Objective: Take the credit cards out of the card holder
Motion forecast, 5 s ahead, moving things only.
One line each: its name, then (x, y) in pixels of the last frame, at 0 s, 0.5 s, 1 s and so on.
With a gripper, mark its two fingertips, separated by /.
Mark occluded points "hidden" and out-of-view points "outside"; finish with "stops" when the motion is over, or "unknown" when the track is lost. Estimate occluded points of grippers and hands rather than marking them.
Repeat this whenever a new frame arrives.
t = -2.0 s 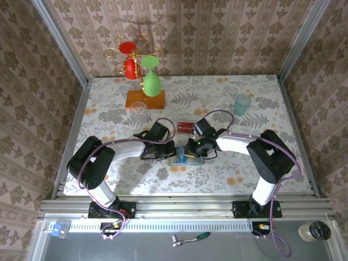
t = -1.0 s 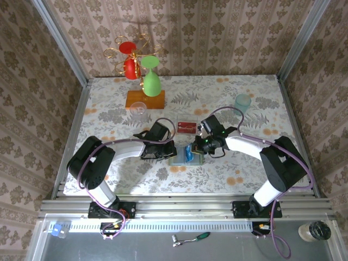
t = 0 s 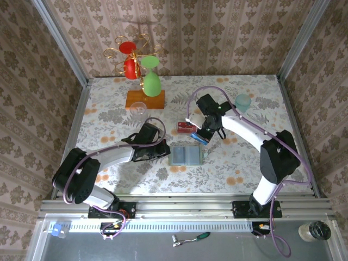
blue credit card: (199, 139) (192, 121) (189, 117) (187, 117) stops
robot's left gripper: (169, 152)/(169, 152) (167, 150)/(167, 150) (164, 149)/(164, 149) (161, 150)/(161, 150) (161, 150)/(161, 150) (161, 150)/(161, 150) (161, 150)/(161, 150) (162, 150)/(162, 150) (167, 151)/(168, 151) (169, 157)/(170, 157) (170, 158)/(170, 158)
robot's right gripper: (201, 136)/(201, 136) (194, 119)/(194, 119) (189, 110)/(189, 110) (189, 117)/(190, 116) (189, 111)/(190, 109) (186, 111)/(188, 107) (186, 112)/(187, 108) (186, 109)/(189, 104) (183, 125)/(187, 122) (185, 139)/(188, 139) (180, 144)/(184, 145)

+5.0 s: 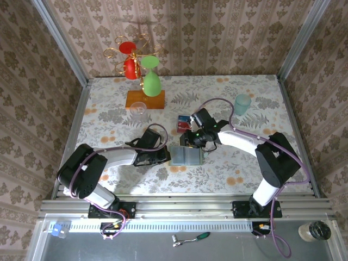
robot's left gripper: (170, 158)/(170, 158) (170, 159)/(170, 158) (170, 158)/(170, 158) (170, 158)/(170, 158) (170, 158)/(170, 158) (170, 159)/(170, 158) (171, 154)/(171, 154) (175, 154)/(177, 152) (177, 155)/(179, 154) (178, 154)/(182, 152) (178, 155)/(182, 153)
robot's right gripper: (180, 144)/(184, 145) (178, 148)/(182, 149) (177, 153)/(181, 154) (178, 154)/(182, 155) (181, 154)/(185, 155) (181, 155)/(186, 155) (182, 155)/(186, 156) (184, 155)/(188, 156) (185, 155)/(188, 156) stops

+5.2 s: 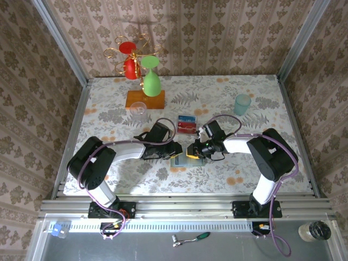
robot's left gripper: (178, 154)/(182, 152) (180, 154)/(183, 152) (180, 154)/(184, 152) (178, 154)/(183, 151) (176, 154)/(181, 151) (177, 154)/(183, 151) (177, 154)/(183, 151) (179, 153)/(184, 151) (181, 153)/(185, 150) (191, 150)/(195, 148) (194, 153)/(199, 150)
robot's right gripper: (187, 154)/(189, 155) (187, 154)/(189, 155) (187, 154)/(189, 155) (187, 154)/(189, 155) (188, 154)/(189, 155) (189, 155)/(190, 156) (189, 156)/(190, 156) (190, 156)/(190, 156) (190, 154)/(192, 154) (202, 148)/(206, 149) (205, 149)/(210, 150)

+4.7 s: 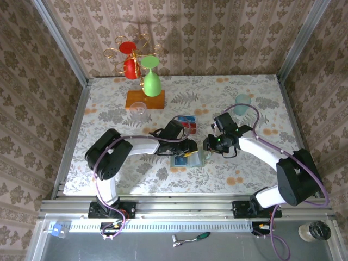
robot's left gripper: (192, 152)/(197, 150) (194, 151)/(199, 149) (184, 145)/(189, 143) (174, 150)/(179, 147) (171, 152)/(175, 150) (174, 155)/(176, 154) stops
robot's right gripper: (204, 148)/(209, 149) (205, 149)/(210, 150) (201, 152)/(206, 153) (200, 156)/(206, 157) (199, 155)/(203, 156) (197, 151)/(201, 151) (187, 153)/(191, 154) (181, 155)/(185, 156) stops

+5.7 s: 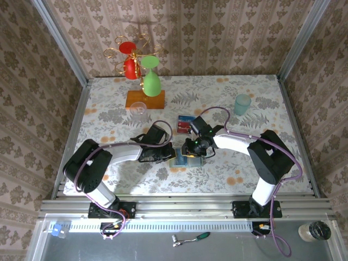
blue credit card: (181, 157) (181, 157) (182, 157) (182, 156) (183, 156) (183, 155) (184, 155) (190, 152) (195, 147) (195, 138) (193, 129)
robot's right gripper: (183, 154)/(187, 155) (183, 153)/(187, 154) (183, 155)/(187, 156) (183, 154)/(186, 155) (184, 154)/(185, 154) (186, 153)/(187, 153) (188, 152)/(189, 153) (194, 149)/(194, 149) (197, 144)/(197, 144) (198, 134)/(198, 134) (195, 128)/(195, 128)

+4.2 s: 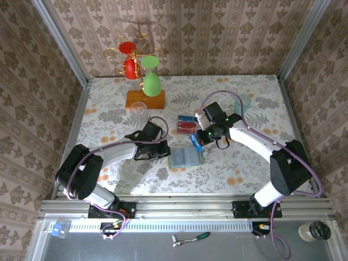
blue credit card: (196, 142) (195, 134) (191, 126) (189, 113) (189, 116) (187, 119) stops
robot's right gripper: (198, 140)/(198, 140) (197, 133)/(197, 133) (193, 123)/(193, 123) (190, 111)/(190, 111) (189, 115)/(189, 114) (190, 117)/(191, 114) (188, 127)/(190, 125) (185, 138)/(188, 137) (182, 147)/(185, 147) (180, 150)/(182, 150) (177, 155)/(182, 155)

